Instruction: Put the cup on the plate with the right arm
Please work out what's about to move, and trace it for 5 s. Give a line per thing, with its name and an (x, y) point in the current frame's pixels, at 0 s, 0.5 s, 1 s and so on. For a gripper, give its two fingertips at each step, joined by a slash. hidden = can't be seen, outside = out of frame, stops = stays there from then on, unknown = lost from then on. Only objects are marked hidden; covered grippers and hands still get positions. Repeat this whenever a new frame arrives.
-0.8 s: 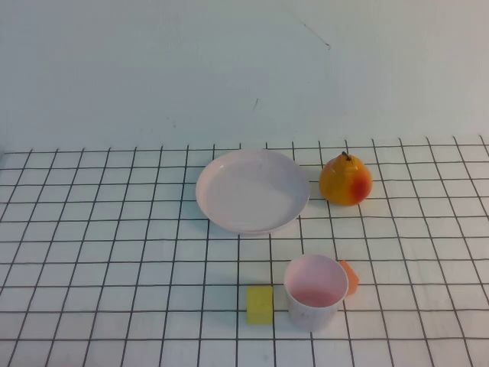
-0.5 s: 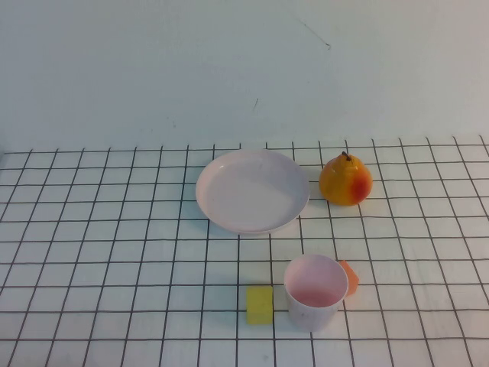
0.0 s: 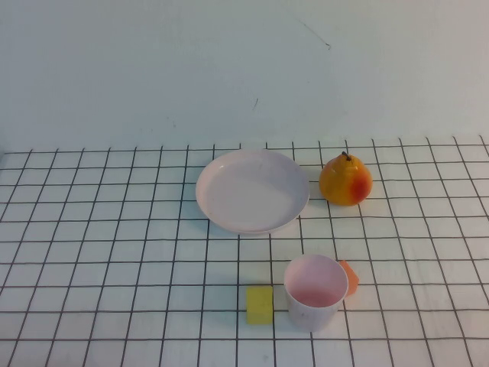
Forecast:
pale pink cup: (316, 293) (316, 293) (316, 293) (316, 293) (316, 293) (316, 293) (316, 293) (318, 292) (320, 275) (291, 217) (268, 180)
robot's right gripper: outside outside outside outside outside outside (378, 266)/(383, 260) (316, 264)/(330, 241) (333, 262)/(335, 260) (285, 143)/(285, 141) (276, 164)/(277, 163)

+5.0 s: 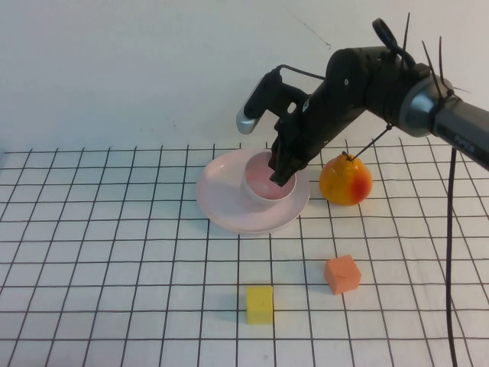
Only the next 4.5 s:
robot's right gripper: (276, 164)/(277, 163) (269, 167)/(280, 148) (306, 55)/(315, 35) outside outside outside outside outside outside outside

